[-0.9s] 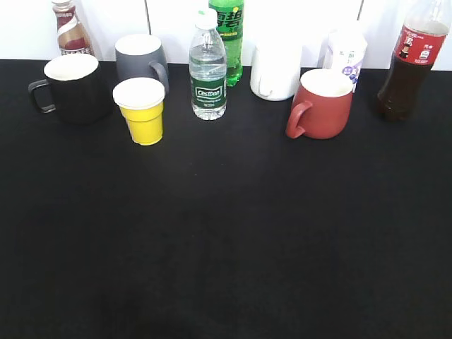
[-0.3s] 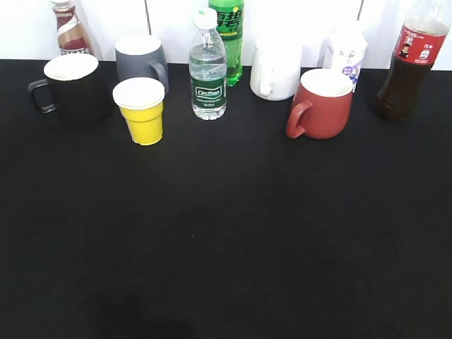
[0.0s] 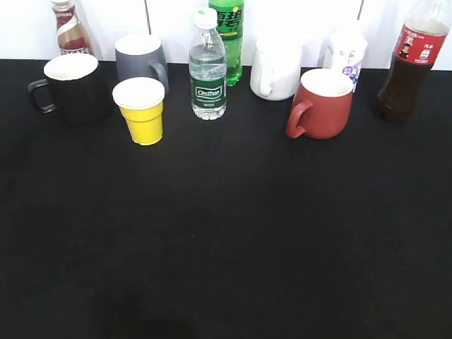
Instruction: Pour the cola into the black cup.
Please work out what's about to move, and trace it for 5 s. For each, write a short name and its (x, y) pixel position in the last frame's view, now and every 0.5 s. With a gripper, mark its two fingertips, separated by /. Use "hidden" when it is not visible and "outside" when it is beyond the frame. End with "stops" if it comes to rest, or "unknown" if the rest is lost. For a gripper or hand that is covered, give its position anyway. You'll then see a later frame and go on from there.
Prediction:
black mug with white interior: (75, 89) (75, 89) (42, 80) (16, 89) (10, 93) (24, 99) (42, 106) (95, 134) (121, 160) (126, 169) (127, 170)
cola bottle with red label: (415, 54) (415, 54) (415, 54) (415, 54) (415, 54) (409, 37) (401, 16) (279, 26) (226, 60) (222, 64) (222, 63)
robot's left gripper: outside (12, 100)/(41, 98) (24, 81)/(27, 81) outside outside outside outside (70, 100)/(73, 102) (93, 120)/(97, 121) (101, 125)/(104, 127) (102, 122)/(105, 124)
robot's right gripper: outside outside outside outside (419, 107)/outside (395, 54)/(432, 53) (399, 55)/(422, 53) (235, 44)/(257, 24) (241, 60)/(250, 29) (242, 40)/(246, 8) (244, 38)/(247, 7)

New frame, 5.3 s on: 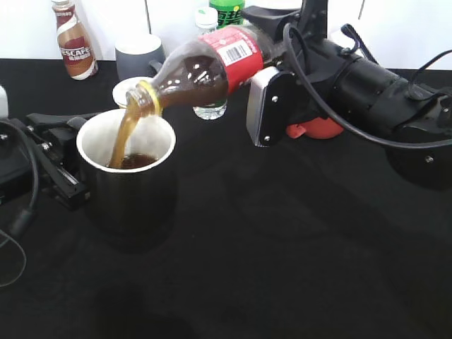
black mug with white interior: (127, 171) (106, 148) (72, 110) (46, 80) (57, 84) (68, 89) (77, 93) stops
cola bottle with red label: (222, 62) (280, 53) (375, 42) (447, 35) (432, 42) (416, 49) (403, 54) stops
robot's left gripper: (102, 122)/(105, 124) (101, 123)/(105, 125) (4, 73)/(8, 73) (24, 73)/(28, 73) (37, 95)/(53, 95) outside/(4, 93) outside/(5, 99) outside/(21, 116) outside stops
robot's right gripper: (247, 35)/(251, 4) (244, 37)/(257, 5) (266, 4)/outside (442, 12)/outside (443, 7)/outside (398, 45)/(420, 44) (377, 58)/(415, 55) (422, 70)/outside outside stops

